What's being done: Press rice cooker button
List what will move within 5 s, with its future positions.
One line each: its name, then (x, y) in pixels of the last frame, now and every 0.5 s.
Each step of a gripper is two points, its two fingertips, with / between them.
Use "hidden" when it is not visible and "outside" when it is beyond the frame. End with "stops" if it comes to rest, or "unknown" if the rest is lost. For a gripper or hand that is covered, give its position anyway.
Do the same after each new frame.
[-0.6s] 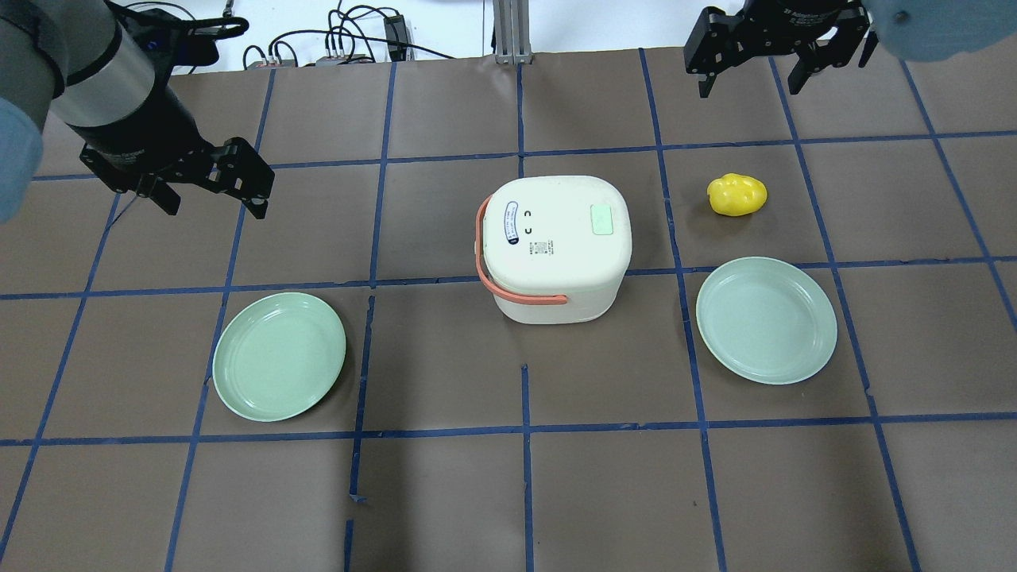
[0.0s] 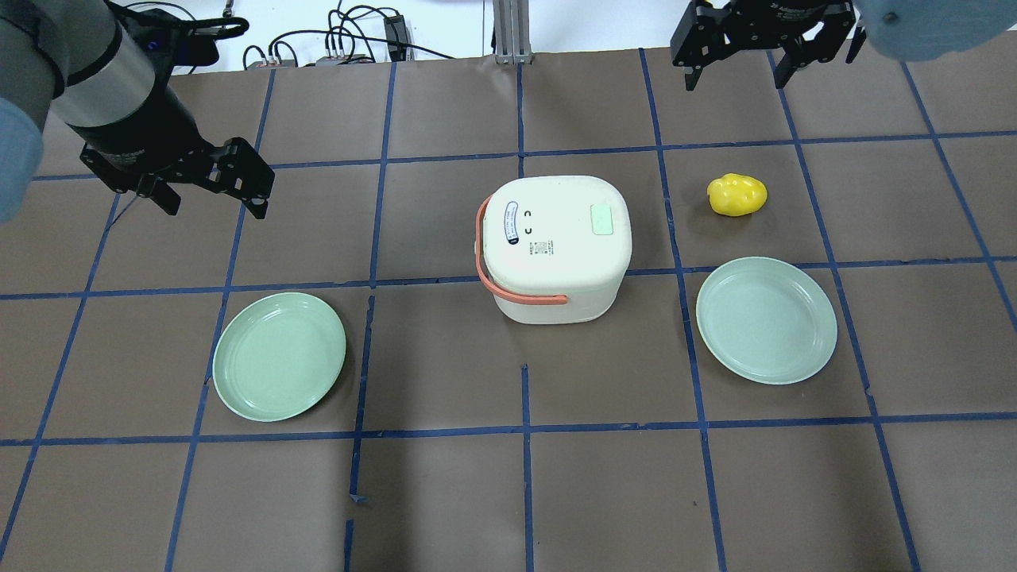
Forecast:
robot's right gripper: (693, 81)/(775, 81) (660, 77)/(743, 80) (629, 92)/(711, 97) (627, 144)/(686, 149) (636, 187)/(654, 189) (622, 196)/(635, 197) (608, 203)/(619, 204) (608, 207)/(611, 208) (608, 210)/(609, 210) (608, 216)/(609, 217) (603, 217)/(604, 217)

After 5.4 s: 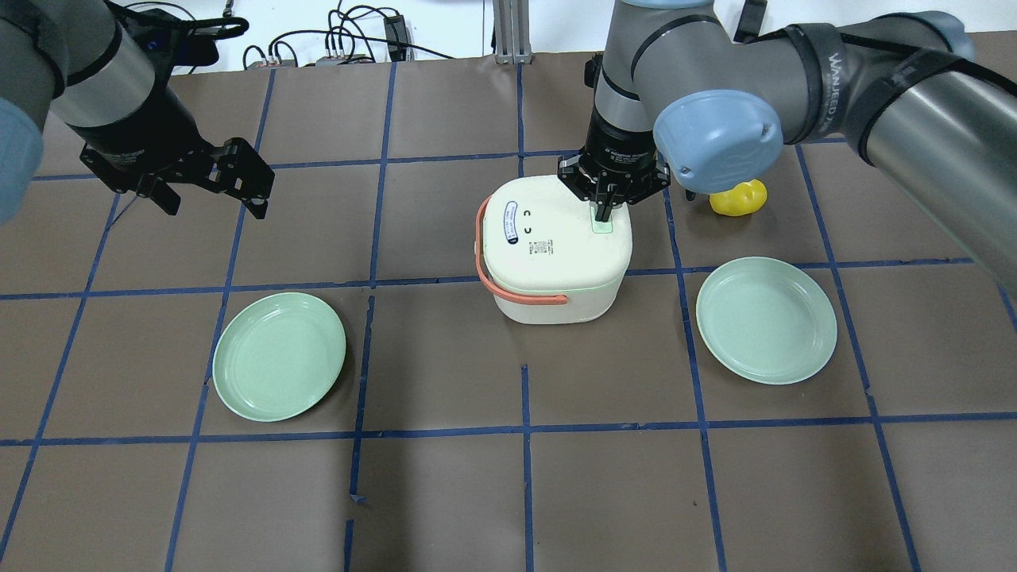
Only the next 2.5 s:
white rice cooker lid: (556, 232) (542, 212) (489, 191) stops
robot's right gripper: (600, 214)/(602, 214) (617, 182)/(644, 185) (657, 139)/(747, 147) (659, 142)/(754, 150) (670, 151)/(759, 158) (665, 148)/(752, 155)

